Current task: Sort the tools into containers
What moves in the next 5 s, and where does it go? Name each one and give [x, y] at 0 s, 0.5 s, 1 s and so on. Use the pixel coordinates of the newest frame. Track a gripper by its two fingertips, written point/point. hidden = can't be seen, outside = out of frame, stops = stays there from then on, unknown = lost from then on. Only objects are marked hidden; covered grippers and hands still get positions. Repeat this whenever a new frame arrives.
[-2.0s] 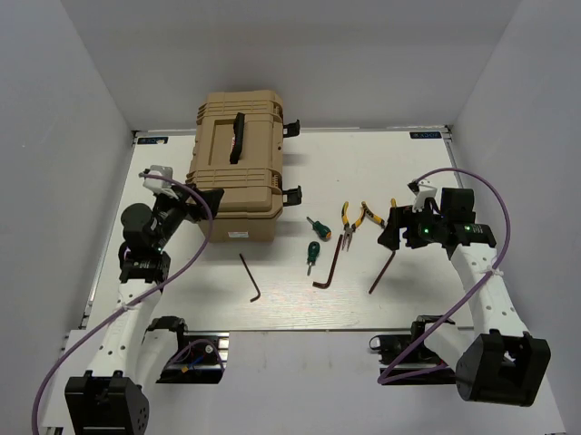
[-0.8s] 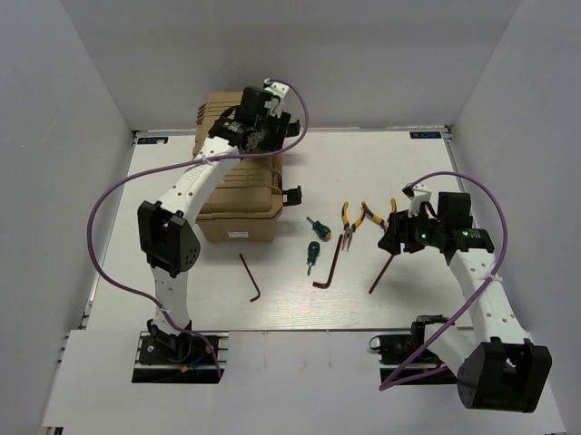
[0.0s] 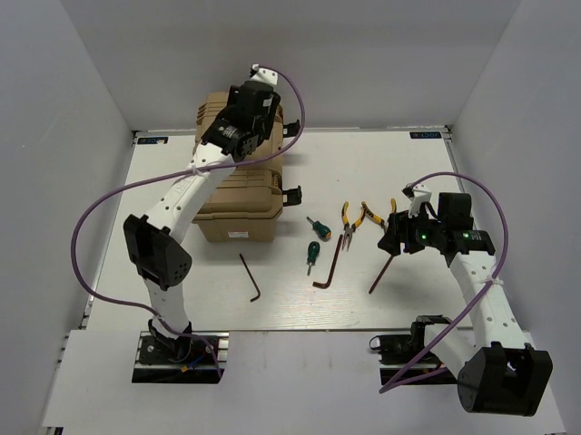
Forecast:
tan toolbox: [239, 167] [239, 167] [239, 167] [239, 166] [238, 170] [237, 170] [234, 169] [232, 169] [228, 172] stops
robot's left gripper: [236, 116]/[258, 122] [234, 132]/[254, 139] [233, 137]/[240, 139] [231, 132]/[237, 133] [215, 134]/[222, 134] [211, 134]/[218, 134] [208, 132]/[215, 133] [202, 132]/[209, 131] [171, 139]/[179, 137] [157, 143]/[165, 140] [148, 152]/[155, 149]
robot's right gripper: [379, 244]/[396, 238] [379, 244]/[396, 238] [379, 244]/[396, 239] [365, 245]/[380, 238] [310, 198]/[320, 196] [292, 197]/[304, 197] [287, 208]/[295, 207] [288, 209]/[294, 209] [290, 204]/[295, 204] [295, 200]/[300, 200] [301, 197]/[305, 197]

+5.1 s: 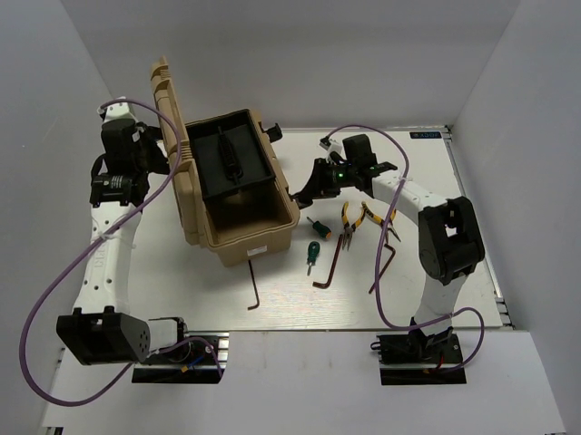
tan toolbox: [228, 175] [229, 177] [231, 181] [234, 184] [236, 188] [236, 188] [236, 188] [229, 184] [213, 170] [215, 163] [217, 158]
robot's left gripper: [147, 153]/[155, 150] [137, 168]/[150, 162] [127, 186]/[151, 172] [81, 203]/[103, 175] [87, 200]/[110, 173] [121, 191]/[132, 182] [118, 196]/[139, 178] [119, 202]/[142, 183] [116, 202]/[138, 182] [136, 191]/[158, 180] [181, 182]/[202, 189]
robot's right gripper: [301, 196]/[305, 197] [308, 194]/[312, 195] [313, 192]/[316, 192] [319, 191]/[322, 192] [328, 191]/[341, 189] [321, 219]/[317, 196] [303, 242]/[294, 221] [294, 242]/[292, 237] [272, 233]/[271, 227] [264, 229]/[265, 223] [261, 229]/[262, 223]

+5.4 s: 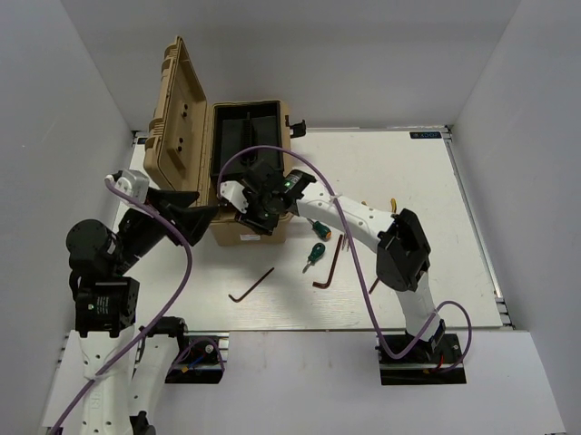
yellow-handled pliers: [383, 218] [383, 218] [383, 218] [383, 218] [383, 218] [385, 218] [381, 209] [352, 180] [263, 176] [261, 182] hidden
robot's left gripper: [200, 192]/[218, 204] [217, 202]/[228, 220] [235, 209]/[238, 213] [261, 217]/[267, 222] [292, 222]/[304, 236] [296, 244]/[311, 260] [300, 248]/[317, 264] [305, 220]/[319, 240] [299, 217]/[313, 239] [297, 215]/[311, 237] [305, 219]/[321, 239]
robot's right gripper: [257, 233]/[260, 223] [254, 212]/[256, 205] [362, 168]/[372, 161] [367, 216]/[384, 210] [366, 217]/[381, 210] [371, 218]/[383, 212] [377, 220]/[377, 220] [342, 176]/[344, 175] [253, 179]/[254, 178] [252, 186]/[254, 185] [251, 190]/[260, 183]

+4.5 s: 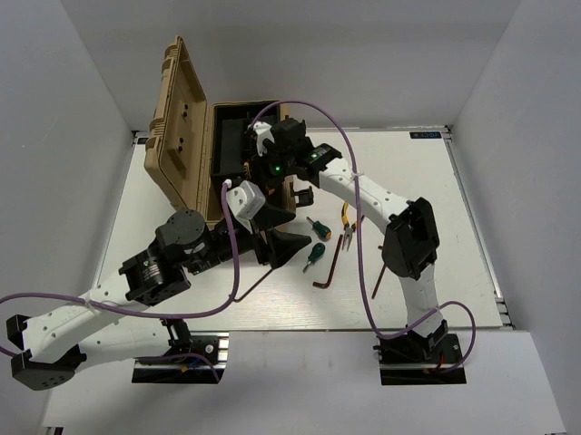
yellow-handled pliers: [351, 224] [351, 224] [351, 224] [351, 224] [351, 224] [351, 224] [351, 220] [359, 196] [295, 162] [262, 169] [245, 200]
green screwdriver with orange cap: [320, 229] [320, 229] [320, 229] [320, 229] [320, 229] [320, 229] [308, 225] stops
robot's left gripper: [297, 215]/[311, 237] [304, 219]/[320, 239] [346, 215]/[346, 215] [338, 215]/[353, 222] [335, 204]/[351, 209] [336, 211]/[351, 216] [342, 213]/[344, 213] [357, 185]/[360, 186] [291, 121]/[294, 121] [252, 154]/[254, 154] [238, 158]/[251, 157]
robot's right gripper: [252, 186]/[254, 184] [251, 191]/[260, 184] [338, 149]/[339, 148] [396, 220]/[396, 220] [395, 224]/[395, 224] [395, 223]/[395, 223] [393, 220]/[402, 221] [404, 221]/[405, 221] [396, 225]/[400, 224] [386, 233]/[398, 232] [391, 245]/[402, 245]

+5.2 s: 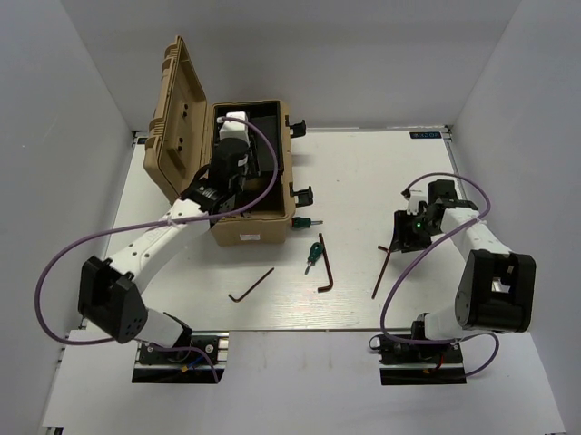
thin dark hex key: [251, 286] [251, 286] [251, 286] [251, 286] [251, 286] [251, 286] [251, 286] [251, 286] [252, 286] [262, 289] [274, 278]
reddish hex key: [382, 270] [383, 270] [388, 271] [386, 267] [369, 213] [292, 140] [274, 130] [260, 144] stops
robot's left gripper: [241, 156]/[255, 156] [272, 207]/[287, 221] [253, 257]/[271, 270] [245, 269]/[265, 281] [242, 280]/[259, 291] [243, 282]/[257, 291] [244, 283]/[258, 290] [245, 283]/[259, 290] [255, 285]/[265, 291] [266, 286]/[268, 287] [269, 290]/[269, 290]
robot's right gripper: [391, 250]/[402, 250] [381, 264]/[390, 264] [387, 264]/[388, 264] [385, 263]/[385, 263] [370, 205]/[370, 205] [292, 132]/[292, 132] [273, 116]/[273, 116] [260, 130]/[268, 129] [333, 99]/[339, 98] [339, 144]/[345, 144] [352, 162]/[364, 158]

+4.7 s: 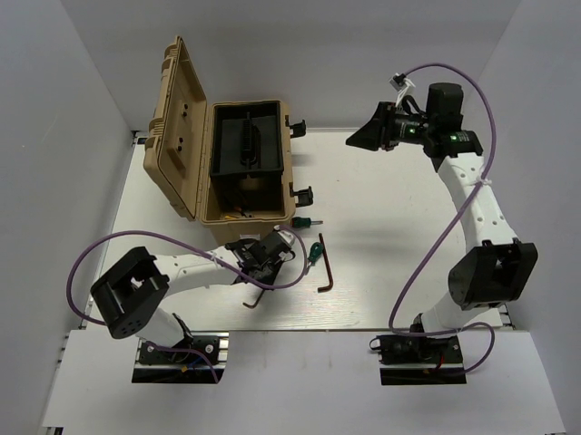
thin dark hex key: [262, 289] [283, 271] [290, 207] [288, 139] [286, 121] [271, 142] [269, 146] [269, 146] [269, 146] [269, 146] hidden
thick reddish hex key: [326, 266] [326, 266] [326, 266] [326, 266] [326, 266] [326, 266] [328, 262] [344, 250] [336, 195] [282, 133] [259, 140]
robot's left gripper: [268, 285]/[269, 286] [282, 283]/[282, 283] [290, 201]/[290, 201] [273, 117]/[273, 117] [262, 119]/[274, 119] [247, 128]/[269, 129] [212, 190]/[236, 195] [225, 219]/[246, 229] [246, 249]/[257, 258] [247, 256]/[259, 265] [258, 257]/[271, 265]
robot's right gripper: [346, 140]/[354, 139] [364, 199]/[364, 199] [362, 242]/[365, 241] [348, 251]/[352, 248] [343, 253]/[350, 249] [330, 268]/[339, 263] [325, 260]/[328, 258] [348, 253]/[349, 253] [338, 183]/[339, 183] [269, 136]/[270, 136] [257, 133]/[258, 133]

